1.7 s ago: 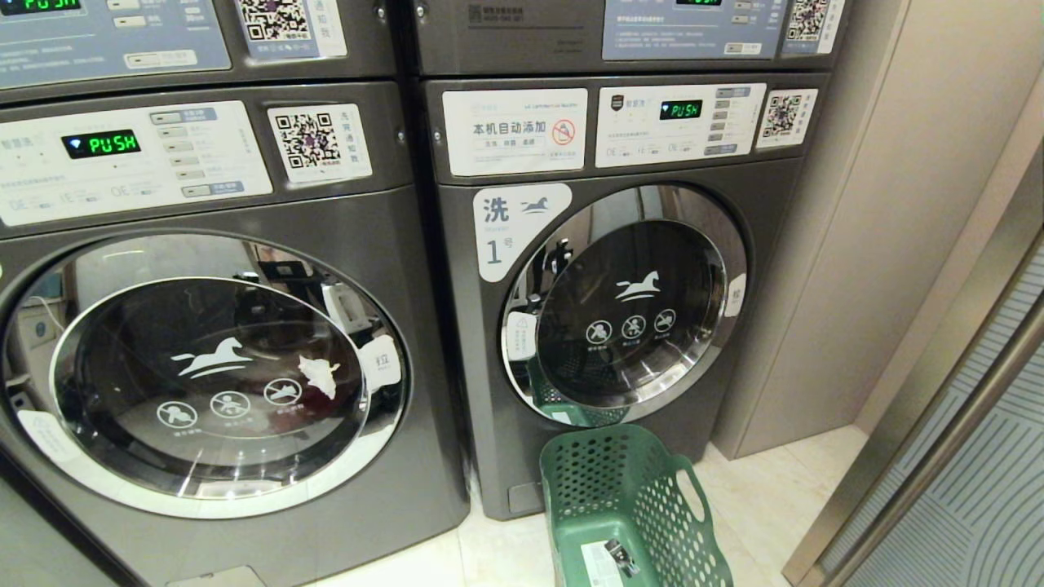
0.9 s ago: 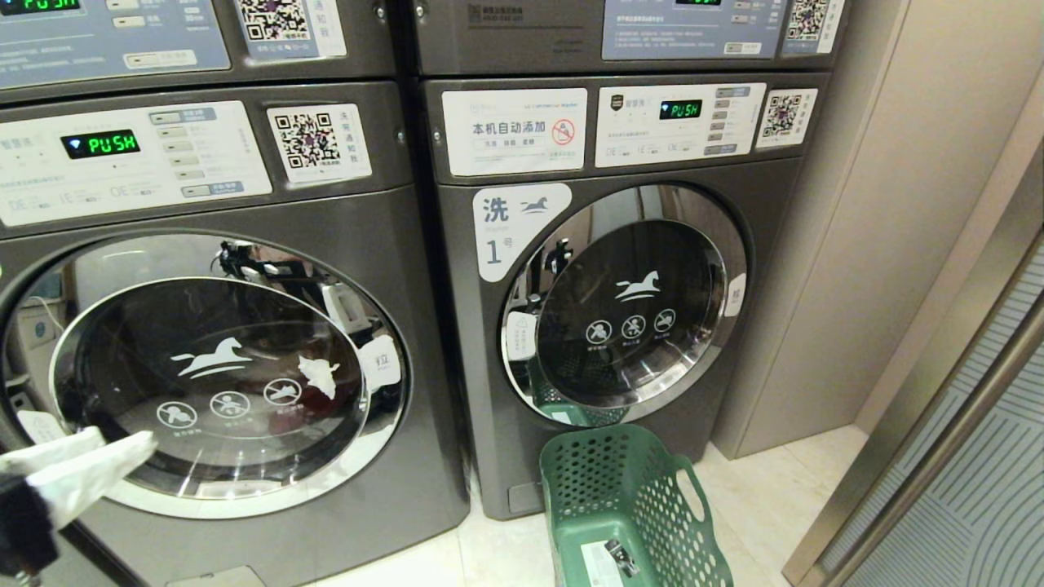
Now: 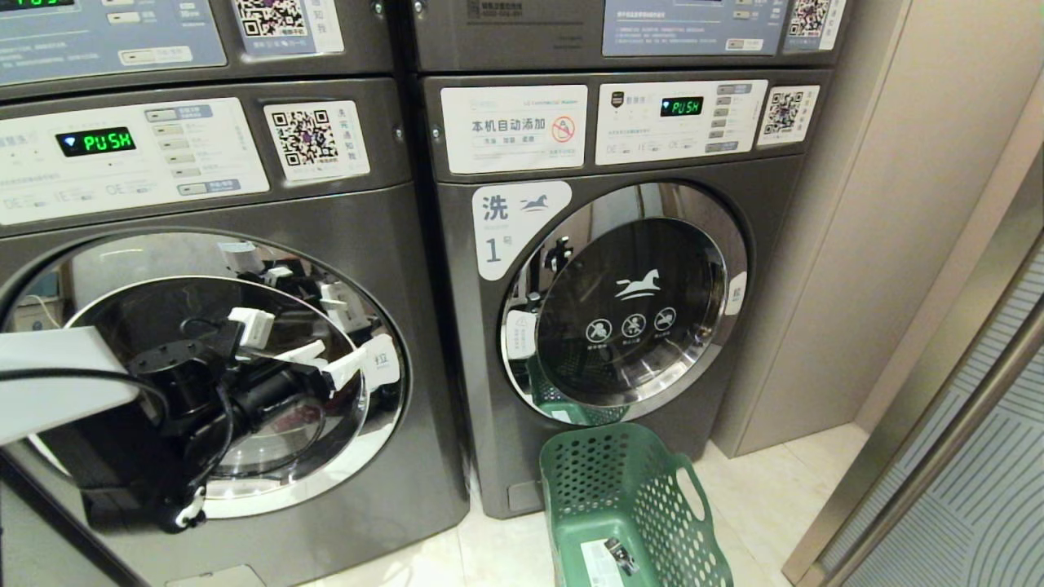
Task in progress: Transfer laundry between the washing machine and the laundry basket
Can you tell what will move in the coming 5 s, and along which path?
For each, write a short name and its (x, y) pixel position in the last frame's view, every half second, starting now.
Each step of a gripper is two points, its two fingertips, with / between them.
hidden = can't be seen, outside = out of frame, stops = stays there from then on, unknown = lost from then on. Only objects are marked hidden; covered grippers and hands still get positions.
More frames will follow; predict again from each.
robot's left gripper: (318, 339)/(365, 348) (329, 350)/(377, 361) (347, 354)/(394, 366) (363, 351)/(409, 365) (361, 354)/(407, 368) (357, 360)/(404, 374) (357, 352)/(404, 367) (356, 351)/(403, 364) (353, 357)/(400, 369) (361, 348)/(407, 362) (375, 342)/(417, 358)

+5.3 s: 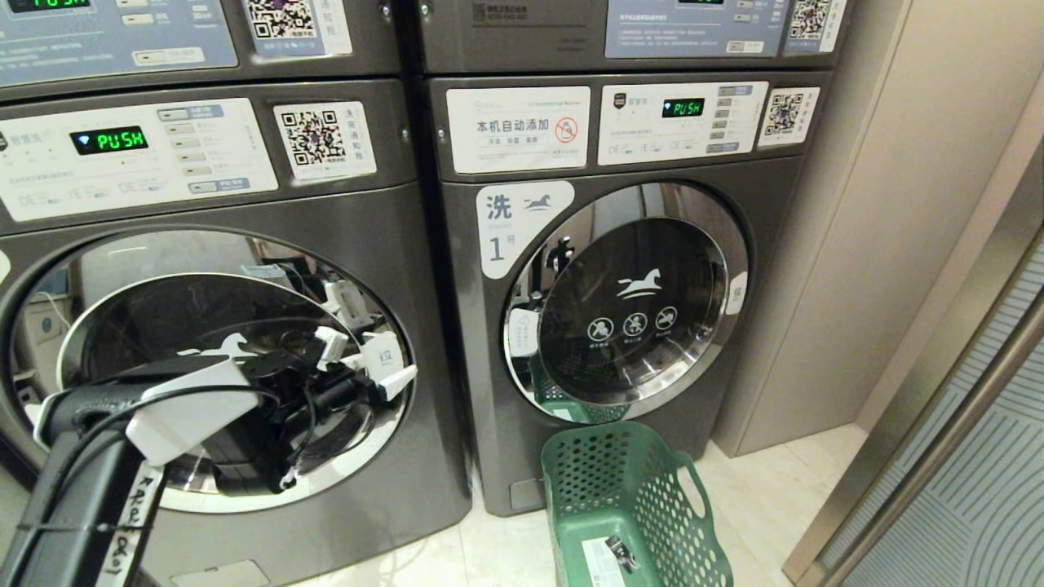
robot's left gripper: (387, 345)/(425, 365) (402, 345)/(435, 372) (412, 350)/(442, 381) (424, 370)/(443, 408) (400, 368)/(421, 404) (297, 380)/(327, 408) (176, 304)/(226, 338) outside/(72, 288) (267, 387)/(309, 422) (309, 370)/(355, 400) (334, 358)/(381, 386)

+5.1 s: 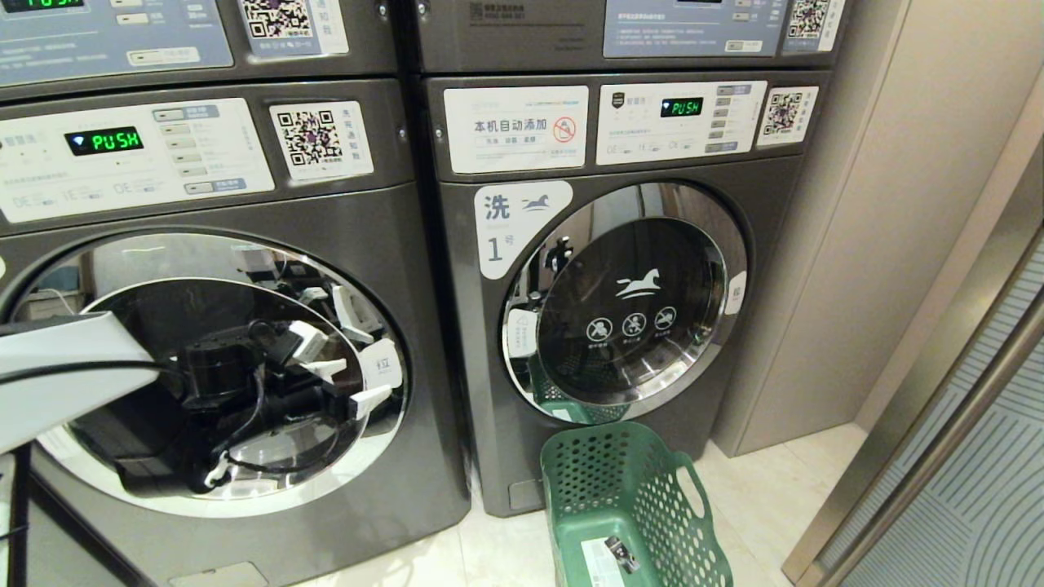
round glass washer door: (204, 375) (204, 375) (204, 375) (203, 379) (199, 383) (200, 387) (179, 416) (126, 466) (80, 508) (86, 505) (97, 496)
robot's left gripper: (339, 357)/(386, 384) (351, 357)/(397, 383) (362, 356)/(407, 382) (376, 362)/(414, 392) (317, 366)/(359, 397) outside outside outside outside outside outside

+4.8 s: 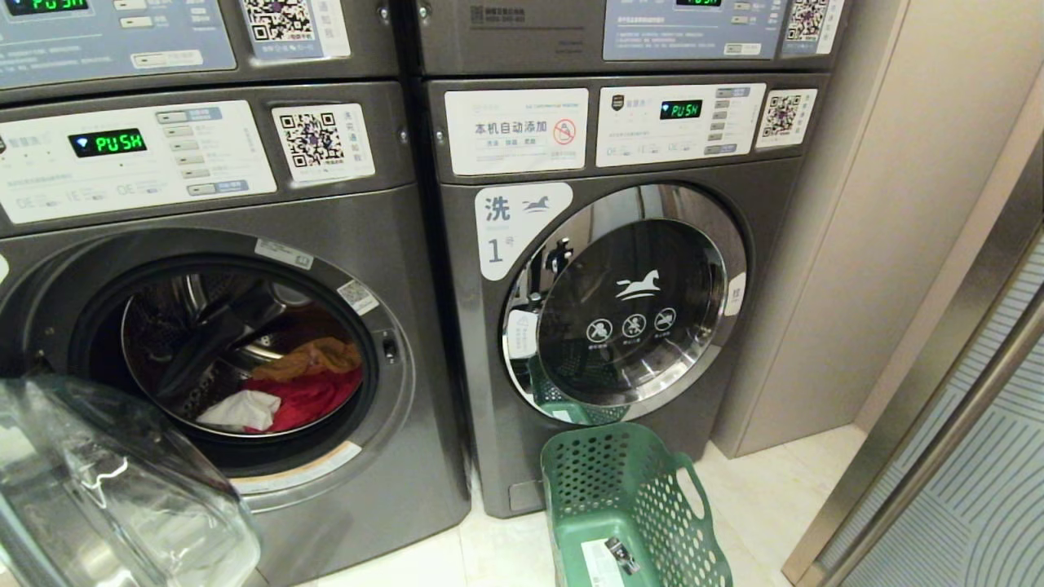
round glass washer door: (95, 497) (100, 494) (101, 492) (98, 495) (87, 503) (77, 511) (79, 509) (87, 502) (95, 494) (96, 492) (81, 500)
robot's left gripper: outside outside outside/(108, 292) outside/(152, 321) outside/(65, 438) outside outside outside outside outside outside

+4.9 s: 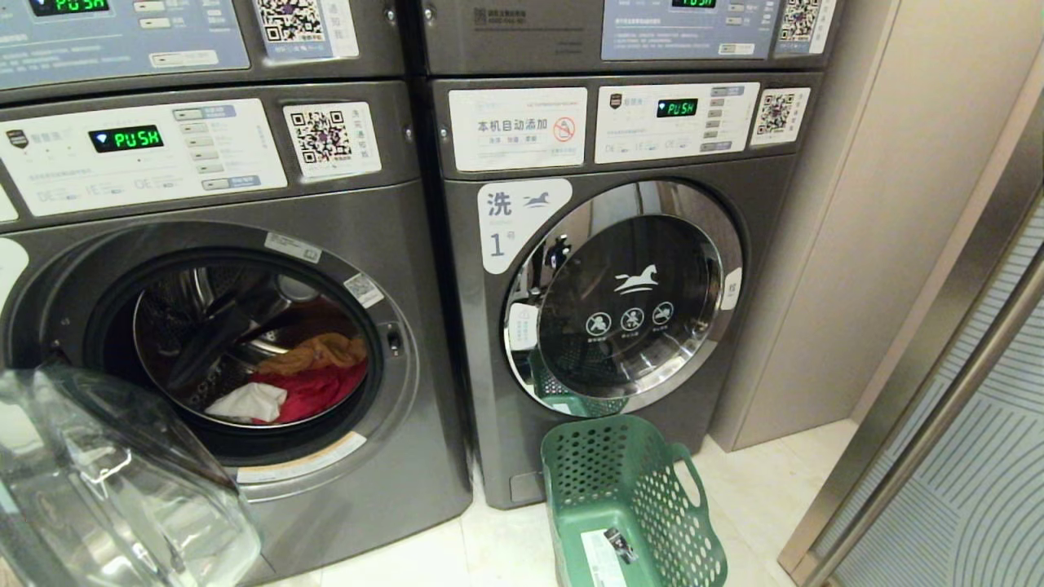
round glass washer door: (96, 492) (40, 520) (13, 526) (7, 525) (6, 523) (5, 522) (5, 522) (5, 522) (4, 531) (3, 537) (34, 468)

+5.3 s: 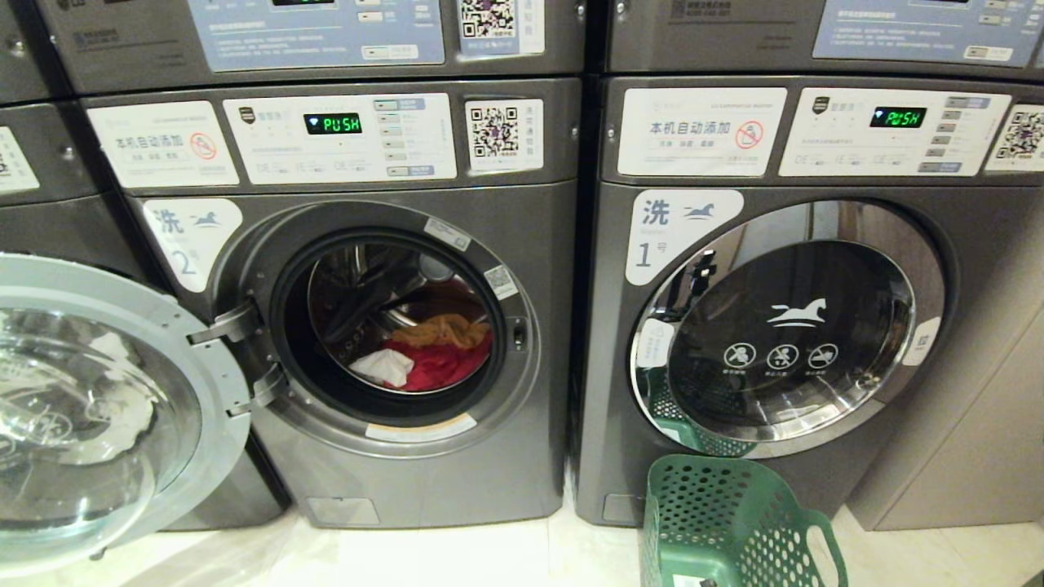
round glass washer door: (59, 413) (62, 413) (90, 416) (132, 417) (169, 423) (190, 429) (174, 455) (168, 463) (159, 463) (135, 462) (117, 466)

